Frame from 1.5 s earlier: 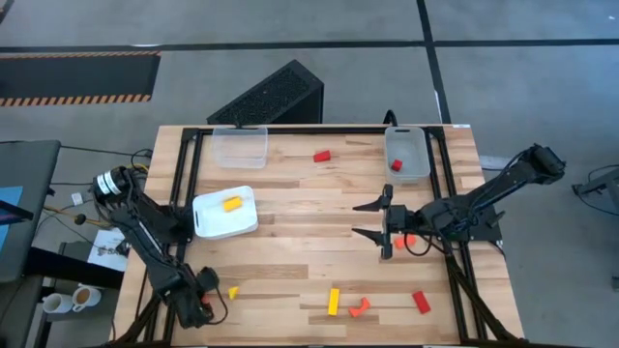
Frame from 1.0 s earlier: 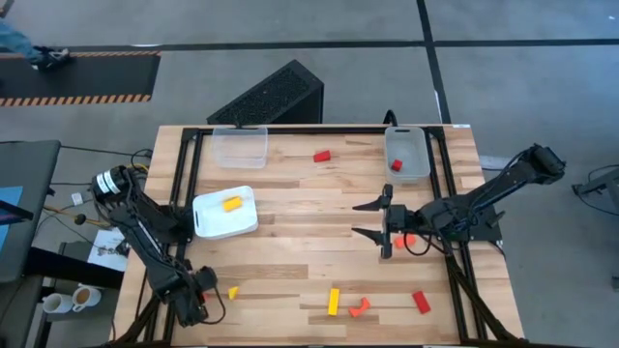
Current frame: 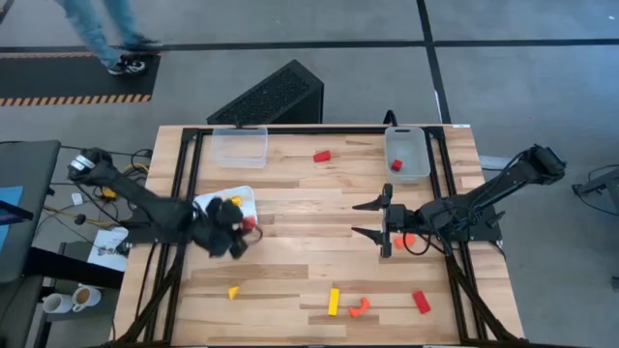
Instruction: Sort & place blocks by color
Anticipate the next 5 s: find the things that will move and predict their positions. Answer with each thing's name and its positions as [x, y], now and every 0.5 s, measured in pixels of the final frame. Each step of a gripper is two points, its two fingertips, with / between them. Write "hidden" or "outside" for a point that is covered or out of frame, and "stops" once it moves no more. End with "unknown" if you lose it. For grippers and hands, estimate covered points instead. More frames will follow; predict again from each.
small orange block: [249, 223] [244, 192] [240, 160] hidden hidden [243, 151] stops
robot's left gripper: [248, 222]/[251, 227] [236, 157]/[241, 161] [230, 147]/[234, 150] [235, 145]/[245, 151] [243, 131]/[252, 137] [267, 150]/[272, 159] [265, 158]/[271, 168] [270, 160]/[275, 170] [274, 159]/[279, 169] stops
robot's right gripper: [351, 227]/[353, 206] [350, 222]/[352, 203] [349, 220]/[352, 201] [349, 221]/[352, 201] [349, 221]/[352, 202] [350, 219]/[353, 200] [350, 208]/[355, 191] [349, 206]/[355, 189] [350, 209]/[356, 192] [350, 207]/[356, 191] [347, 188]/[354, 174]

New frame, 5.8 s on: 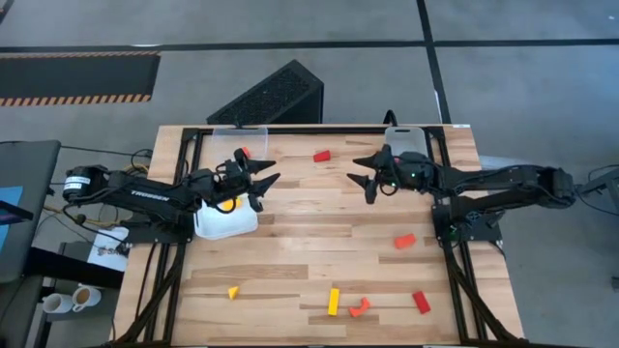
red rectangular block: [322, 156] [322, 156] [322, 156] [322, 156] [321, 157] [329, 149] [339, 140] [365, 144] [390, 148] hidden [401, 153]
robot's left gripper: [276, 163]/[280, 173] [278, 166]/[280, 177] [279, 170]/[281, 182] stops
robot's right gripper: [347, 174]/[353, 161] [329, 178]/[334, 163] [330, 158]/[334, 145] [325, 159]/[326, 146] [327, 167]/[327, 155] [330, 167]/[330, 162] [342, 147]/[345, 142] [395, 144]/[402, 142] [397, 160]/[407, 157] [378, 160]/[387, 153] [371, 203]/[373, 190]

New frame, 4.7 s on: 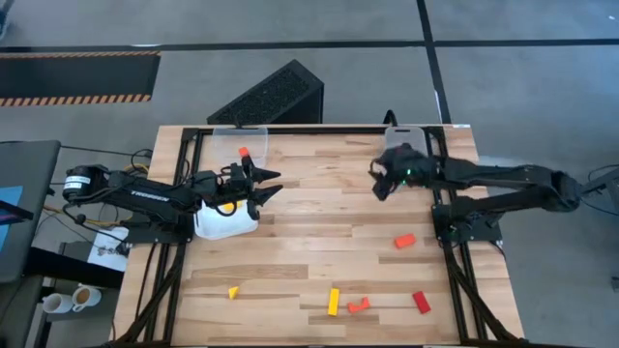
orange rectangular block: [404, 241] [404, 241] [404, 241] [404, 242] [387, 231] [361, 211] [328, 160] [285, 122] [258, 121] [261, 135] [252, 149]
robot's left gripper: [281, 175]/[283, 185] [281, 175]/[283, 185] [281, 175]/[283, 186] [282, 178]/[283, 188] [282, 178]/[283, 188] [281, 175]/[283, 185] [273, 174]/[273, 186] [259, 168]/[261, 179] stops
robot's right gripper: [369, 172]/[376, 162] [384, 221]/[384, 208] [407, 240]/[408, 227] [407, 249]/[408, 229] [408, 248]/[408, 234] [381, 232]/[381, 225] [322, 162]/[324, 155] [276, 127]/[277, 121] [253, 127]/[256, 122] [258, 132]/[262, 125] [258, 144]/[261, 133]

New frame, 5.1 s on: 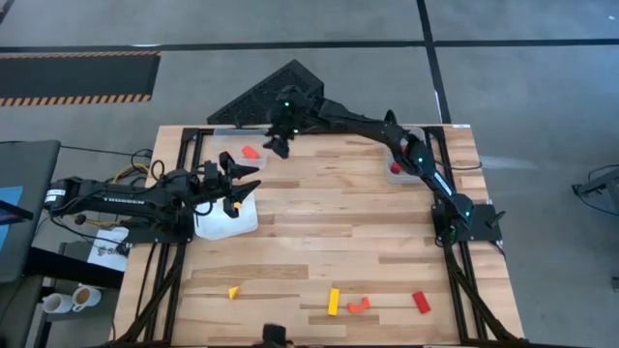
robot's left gripper: [259, 169]/[261, 180] [262, 175]/[263, 186] [264, 181]/[265, 192] [276, 187]/[279, 197] [267, 244]/[267, 253] [252, 274]/[253, 292] [242, 265]/[244, 284] [214, 254]/[221, 273] [220, 270]/[226, 288] [229, 273]/[236, 288] [230, 285]/[240, 297]
robot's right gripper: [264, 149]/[267, 139] [300, 183]/[299, 173] [327, 213]/[326, 203] [344, 222]/[345, 212] [346, 230]/[346, 220] stops

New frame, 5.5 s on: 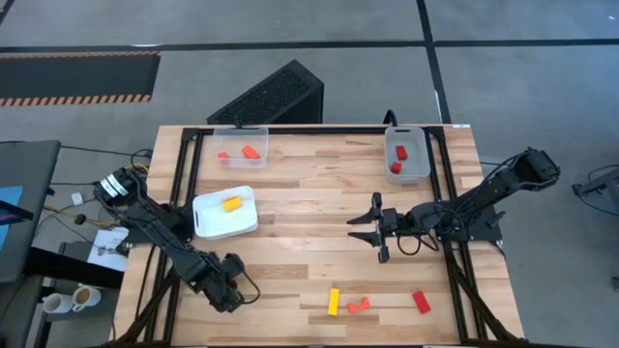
long yellow block: [334, 302] [334, 302] [334, 302] [334, 302] [334, 302] [334, 302] [334, 302] [333, 301] [331, 299] [328, 298] [323, 291]
robot's left gripper: [234, 283]/[235, 286] [235, 220]/[236, 223] [226, 221]/[229, 225] [226, 228]/[229, 235] [234, 212]/[241, 224] [267, 223]/[272, 237] [315, 264]/[313, 282] [333, 284]/[328, 303] [339, 283]/[334, 304] [342, 284]/[340, 305] [323, 259]/[321, 278]

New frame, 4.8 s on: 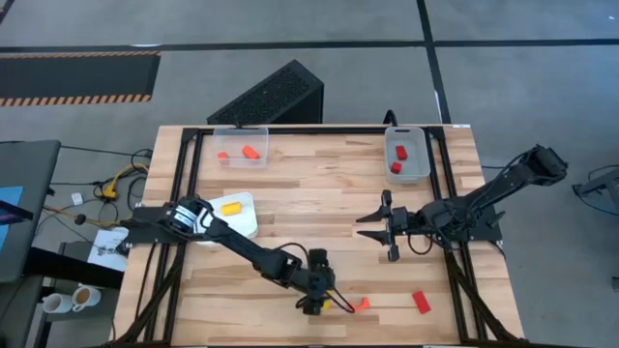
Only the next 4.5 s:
long yellow block: [327, 297] hidden hidden [303, 266] hidden hidden hidden hidden [255, 202] [240, 210]
robot's left gripper: [331, 274]/[329, 294] [313, 245]/[312, 262] [300, 254]/[301, 272] [310, 262]/[302, 278] [307, 263]/[295, 273] [311, 263]/[298, 270] [301, 261]/[299, 264] [294, 224]/[292, 228] [256, 201]/[257, 206] [240, 211]/[242, 215]

